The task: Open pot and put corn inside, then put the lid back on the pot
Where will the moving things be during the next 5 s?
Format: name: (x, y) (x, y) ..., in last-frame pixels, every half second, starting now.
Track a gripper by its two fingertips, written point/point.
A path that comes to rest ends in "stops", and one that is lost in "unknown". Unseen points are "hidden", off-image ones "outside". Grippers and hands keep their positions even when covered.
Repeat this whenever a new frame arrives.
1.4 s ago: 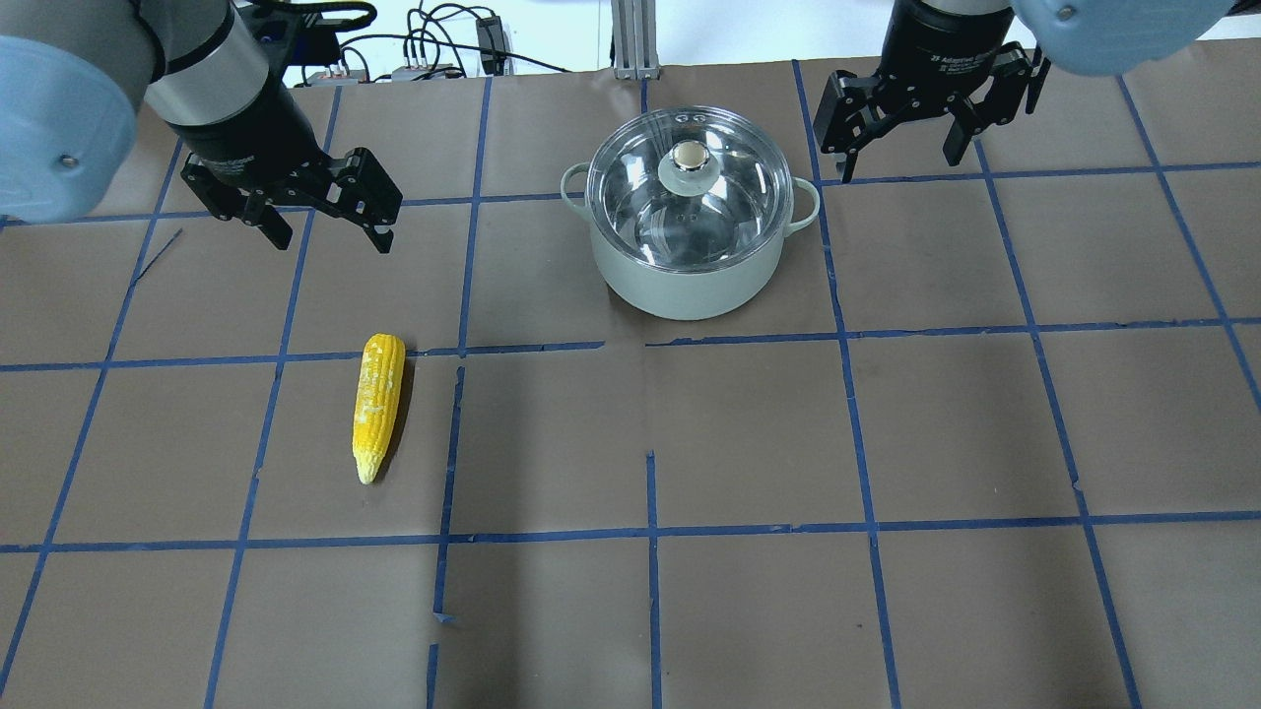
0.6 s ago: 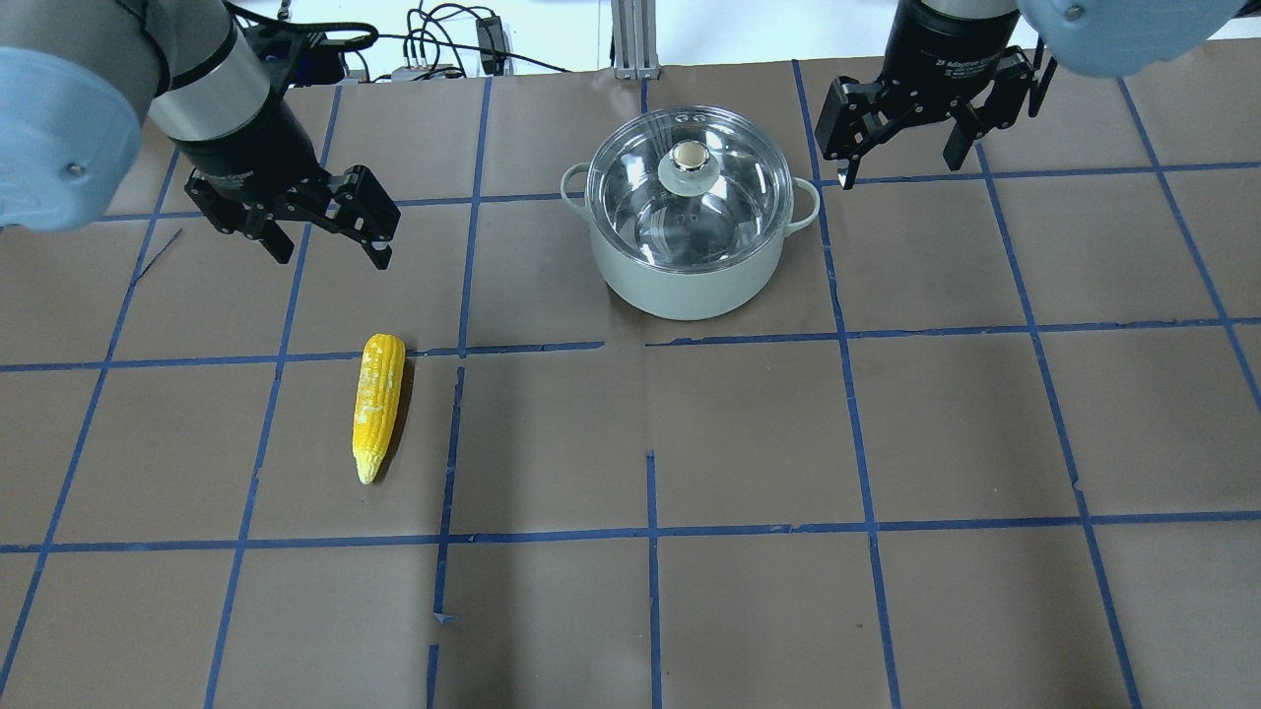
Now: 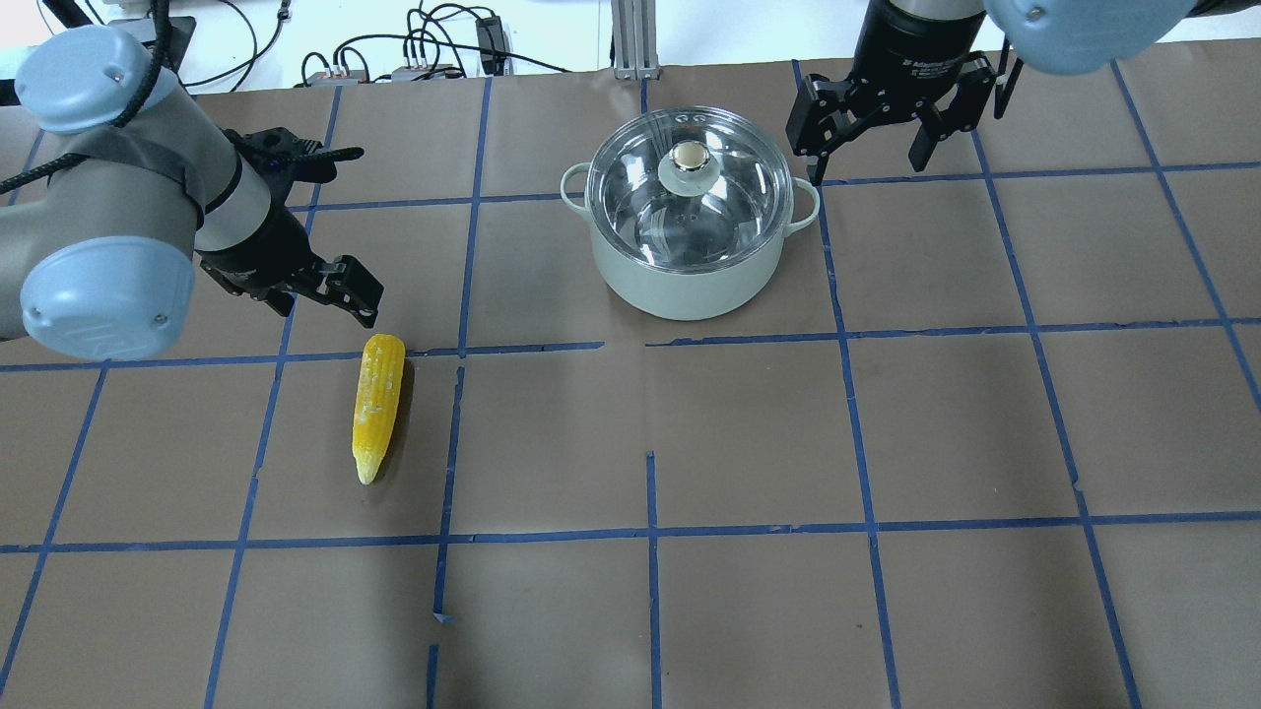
yellow corn cob: (376, 404) (376, 404) (376, 404) (376, 404) (376, 404) (377, 403) (381, 393) (414, 321) (489, 229) (588, 218) (688, 207)
glass pot lid: (690, 187) (690, 187) (690, 187) (690, 187) (690, 186) (690, 178) (722, 154) (843, 143) (958, 147) (979, 167) (1001, 187)
robot's left gripper: (292, 308)/(369, 318) (300, 339)/(375, 347) (300, 367)/(373, 374) (312, 374)/(383, 377) (329, 386)/(398, 385) (340, 394)/(405, 392) (370, 385)/(395, 383) (386, 312)/(405, 311) (505, 183)/(525, 181) (653, 162)/(671, 159) (673, 190)/(690, 188)
robot's right gripper: (818, 177)/(912, 163) (728, 143)/(815, 135) (658, 148)/(737, 147) (655, 162)/(730, 163) (665, 169)/(722, 170) (671, 154)/(712, 155) (702, 127)/(746, 127) (834, 110)/(876, 105) (964, 128)/(1004, 125) (988, 155)/(1027, 152) (991, 161)/(1031, 159)

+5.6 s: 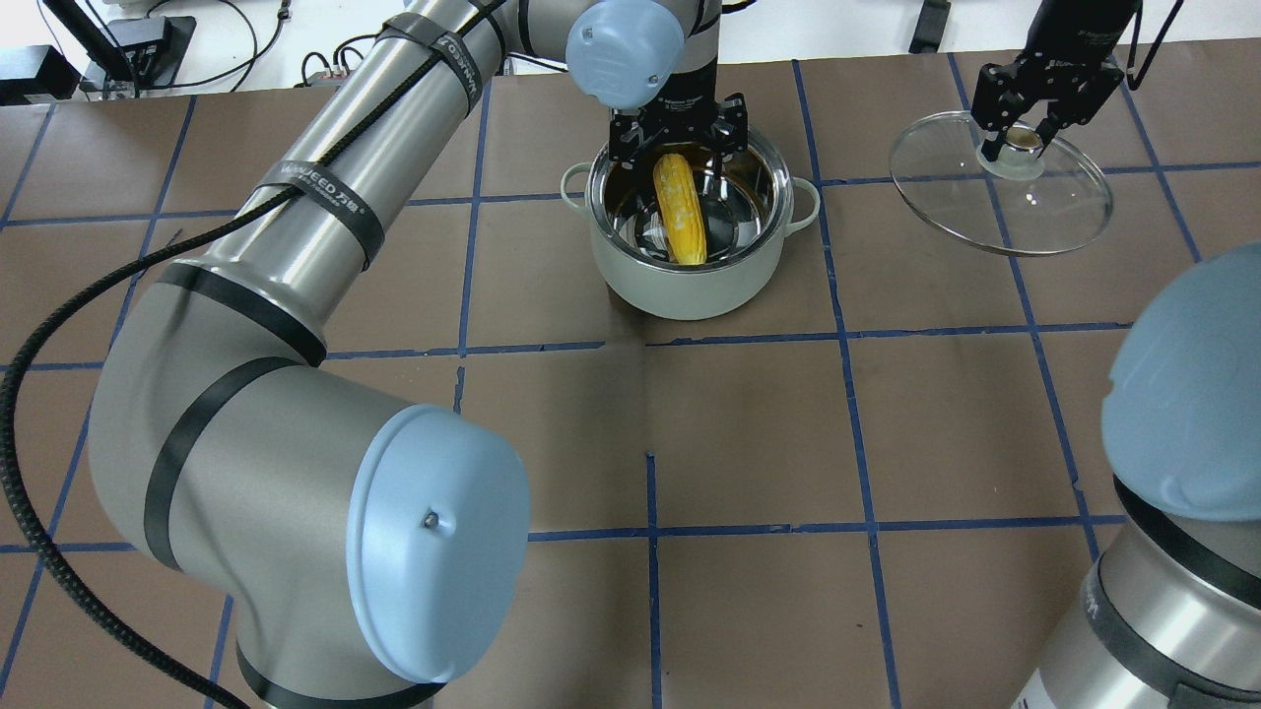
glass pot lid: (1001, 183) (941, 162) (824, 162) (717, 182) (703, 189) (695, 187) stops
robot's left gripper: (636, 178)/(709, 173) (560, 135)/(636, 137) (441, 146)/(523, 152) (371, 209)/(460, 214) (359, 233)/(449, 239) (359, 252)/(447, 258) (359, 252)/(446, 258) (338, 251)/(426, 252) (330, 255)/(419, 250) (327, 256)/(419, 248) (324, 265)/(416, 257)
robot's right gripper: (990, 155)/(1031, 152) (928, 132)/(972, 130) (803, 137)/(849, 136) (696, 159)/(740, 159) (686, 169)/(729, 169) (678, 165)/(720, 165) (674, 162)/(715, 163) (672, 163)/(713, 163) (675, 164)/(716, 164) (665, 154)/(732, 155) (713, 130)/(794, 121)

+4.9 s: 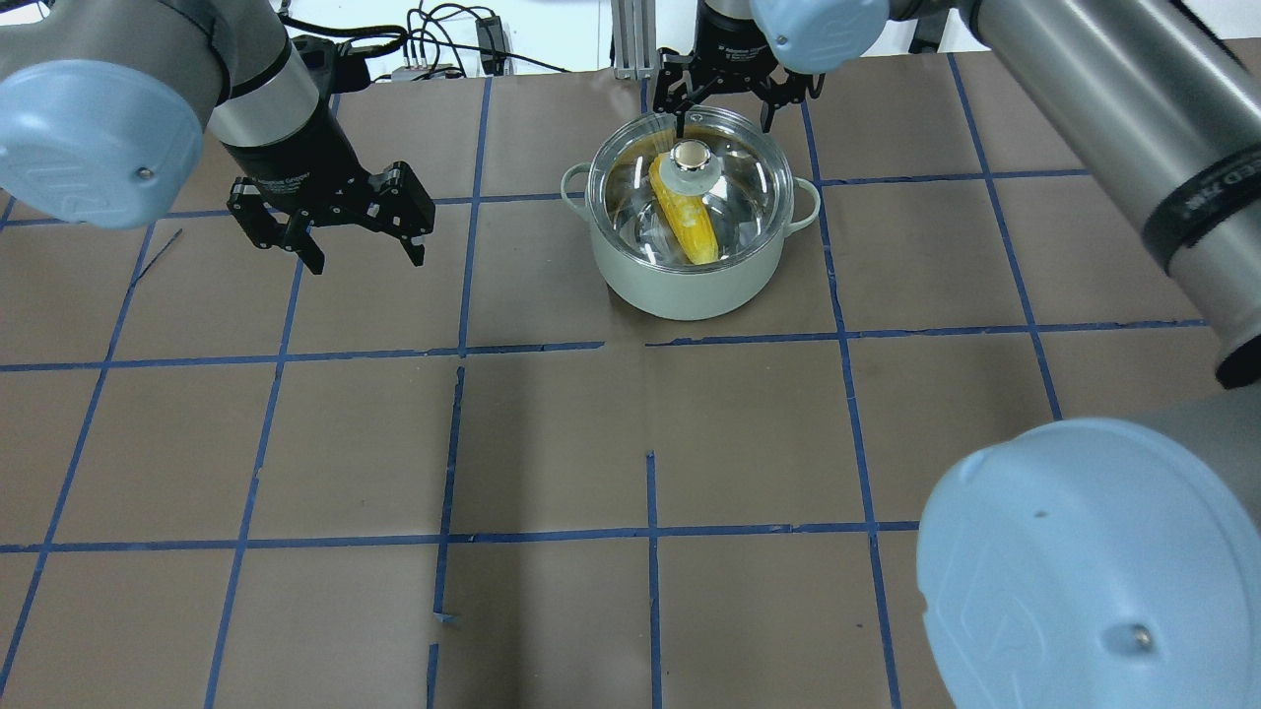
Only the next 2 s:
robot's right gripper: (687, 133)/(765, 128) (783, 142)/(870, 126) (854, 178)/(947, 161) (867, 173)/(962, 158) (855, 154)/(960, 150)

